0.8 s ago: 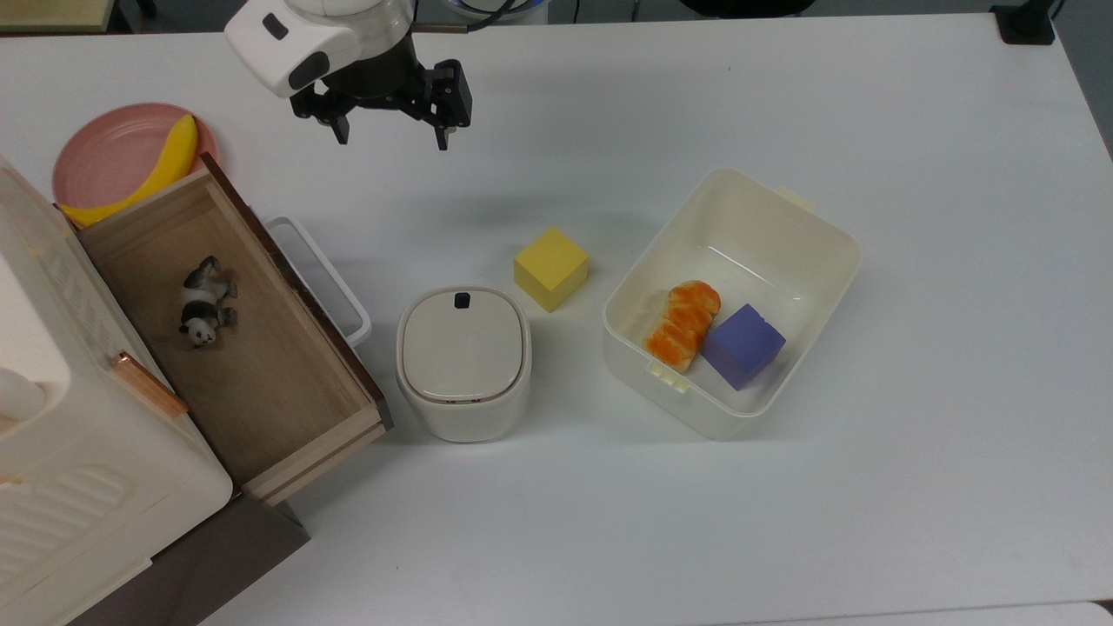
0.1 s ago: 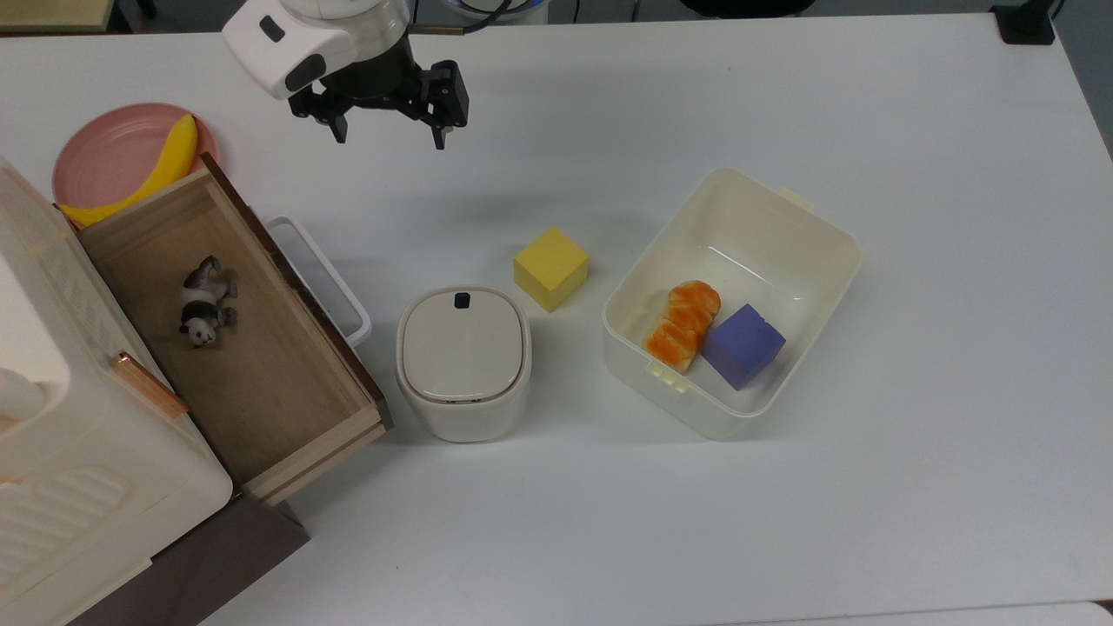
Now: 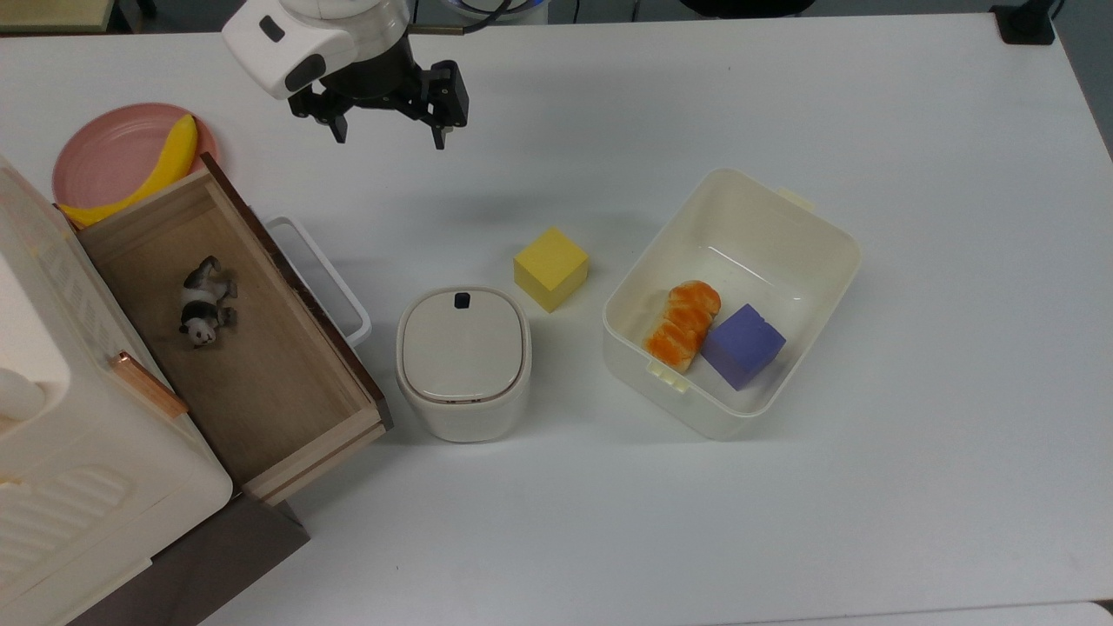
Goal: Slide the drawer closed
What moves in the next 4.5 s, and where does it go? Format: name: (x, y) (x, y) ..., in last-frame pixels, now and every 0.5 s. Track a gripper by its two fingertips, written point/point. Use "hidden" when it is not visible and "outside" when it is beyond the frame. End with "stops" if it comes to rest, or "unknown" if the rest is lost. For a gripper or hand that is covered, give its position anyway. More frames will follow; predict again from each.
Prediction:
wooden drawer with white handle: (233, 330) (233, 330) (233, 330) (233, 330) (233, 330) (198, 349) (118, 398) (107, 405) stops
toy panda: (205, 303) (205, 303) (205, 303) (205, 303) (205, 303) (175, 316) hidden hidden hidden hidden
gripper: (347, 136)/(437, 141) (349, 137)/(437, 142) (369, 144)/(421, 147) (390, 148)/(402, 150) (403, 220)/(404, 220) (322, 288)/(323, 288) (203, 321)/(204, 323) (228, 314)/(234, 321) (329, 204)/(403, 223) (371, 176)/(461, 179)

